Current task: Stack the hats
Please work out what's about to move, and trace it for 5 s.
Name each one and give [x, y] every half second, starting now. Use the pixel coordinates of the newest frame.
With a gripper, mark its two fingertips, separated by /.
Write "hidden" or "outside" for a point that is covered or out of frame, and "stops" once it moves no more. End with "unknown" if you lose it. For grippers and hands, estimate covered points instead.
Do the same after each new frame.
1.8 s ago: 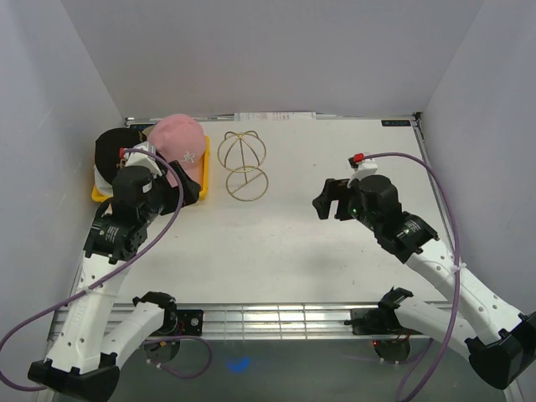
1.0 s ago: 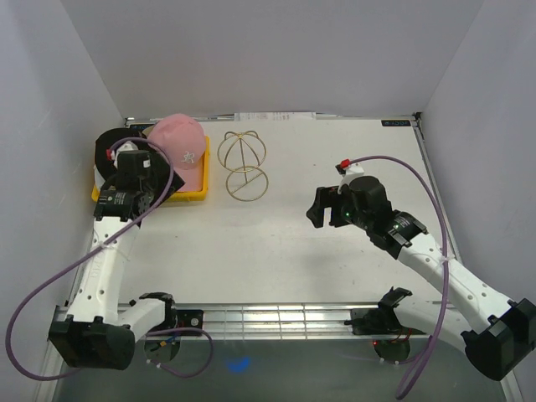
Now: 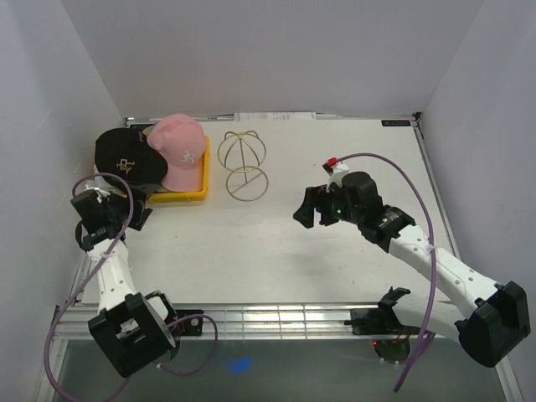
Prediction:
black cap with gold logo: [130, 162] [130, 162] [130, 162] [130, 162] [129, 161] [125, 158] [122, 155] [118, 150] [107, 134] [116, 109] [180, 84]
robot's left gripper: [150, 208]/[155, 186] [160, 198]/[159, 177] [158, 187]/[155, 166] [163, 187]/[159, 168] [160, 187]/[155, 170] [155, 184]/[152, 172] [146, 172]/[146, 170] [143, 169]/[143, 168] [131, 144]/[131, 143] [136, 130]/[136, 129] [186, 106]/[186, 105]

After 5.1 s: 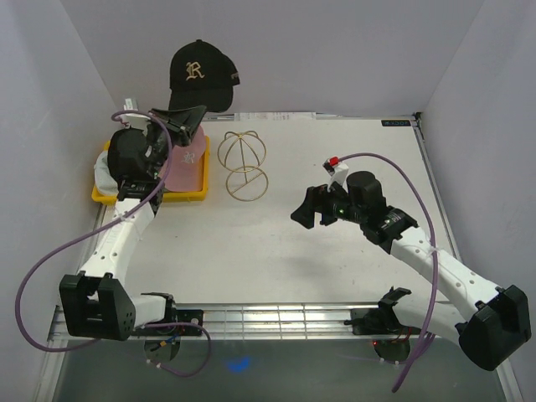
black cap with gold logo: [203, 77] [230, 94] [233, 116] [236, 138] [242, 146] [243, 150] [242, 158] stops
robot's left gripper: [203, 107]/[203, 106] [239, 132]/[239, 131] [232, 145]/[232, 145] [238, 164]/[238, 163] [246, 174]/[246, 173] [246, 184]/[246, 183] [245, 192]/[246, 191] [246, 198]/[246, 197] [246, 201]/[246, 198] [248, 209]/[248, 206] [248, 213]/[249, 210]
robot's right gripper: [291, 215]/[310, 208] [291, 210]/[310, 202] [294, 212]/[313, 205] [294, 215]/[313, 210] [294, 219]/[313, 214] [295, 222]/[313, 216] [295, 225]/[314, 220] stops

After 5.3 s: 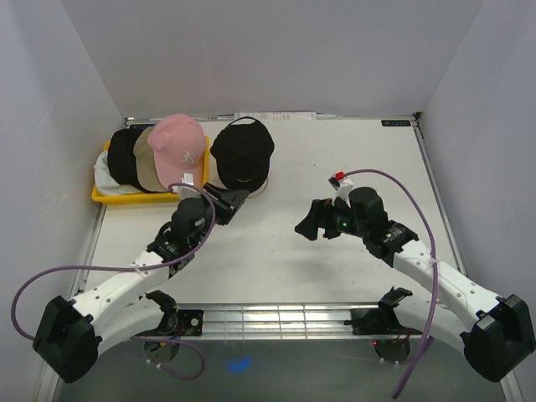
pink cap: [178, 152] [178, 152] [178, 152] [178, 152] [178, 152] [179, 151] [181, 148] [183, 144] [184, 141] [183, 139] [184, 147]
robot's left gripper: [243, 198]/[247, 191] [161, 147]/[175, 131] [144, 167]/[155, 150] [146, 164]/[158, 151] [154, 172]/[166, 160] [160, 175]/[170, 165] [166, 168]/[168, 165] [167, 159]/[168, 157] [165, 147]/[166, 146] [161, 139]/[161, 138] [163, 162]/[164, 161]

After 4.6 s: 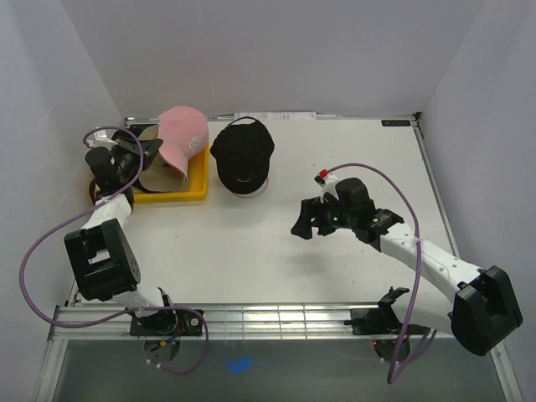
pink cap: [183, 138] [184, 149] [184, 152] [185, 152] [183, 152] [182, 151] [179, 133] [179, 112] [196, 92] [232, 107] [239, 120]
robot's left gripper: [160, 142]/[161, 140] [165, 167]/[165, 165] [165, 168]/[165, 167] [166, 172]/[168, 167] [171, 178]/[173, 172] [173, 170]/[173, 170] [170, 158]/[170, 158] [158, 131]/[158, 131] [181, 115]/[180, 114] [217, 128]/[216, 127] [222, 143]/[222, 142]

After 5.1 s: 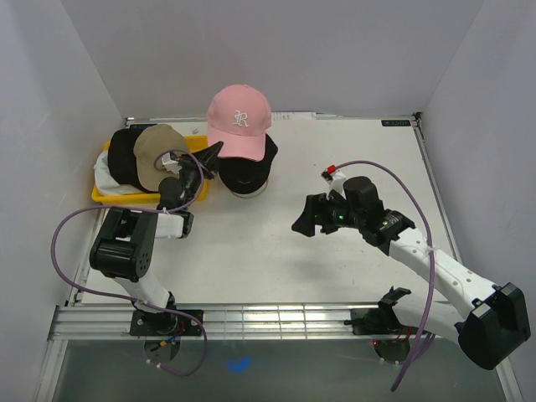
pink cap: [239, 122] [241, 114] [241, 119] [241, 126] [242, 142] [244, 153] [244, 160] [244, 163] stops
robot's left gripper: [223, 143]/[223, 143] [226, 135]/[226, 134] [228, 137]/[228, 137] [226, 147]/[226, 146] [226, 163]/[226, 162] [227, 175]/[227, 174] [228, 185]/[227, 185] [231, 194]/[230, 193] stops

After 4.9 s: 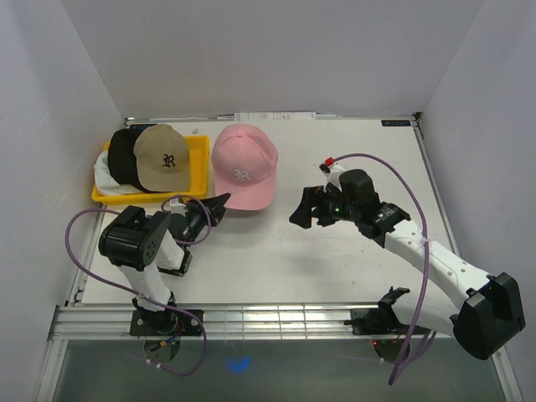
robot's left gripper: [231, 196]/[230, 196] [233, 193]/[233, 192] [234, 195]/[234, 193] [235, 212]/[234, 202] [235, 219]/[237, 206] [232, 212]/[236, 199] [204, 183]/[213, 170] [139, 174]/[151, 158] [134, 163]/[149, 147] [139, 150]/[157, 139] [145, 136]/[164, 128]
robot's right gripper: [290, 219]/[309, 214] [290, 219]/[309, 214] [290, 219]/[310, 214] [290, 219]/[309, 214] [287, 215]/[307, 210] [282, 208]/[302, 203] [275, 197]/[294, 191] stops

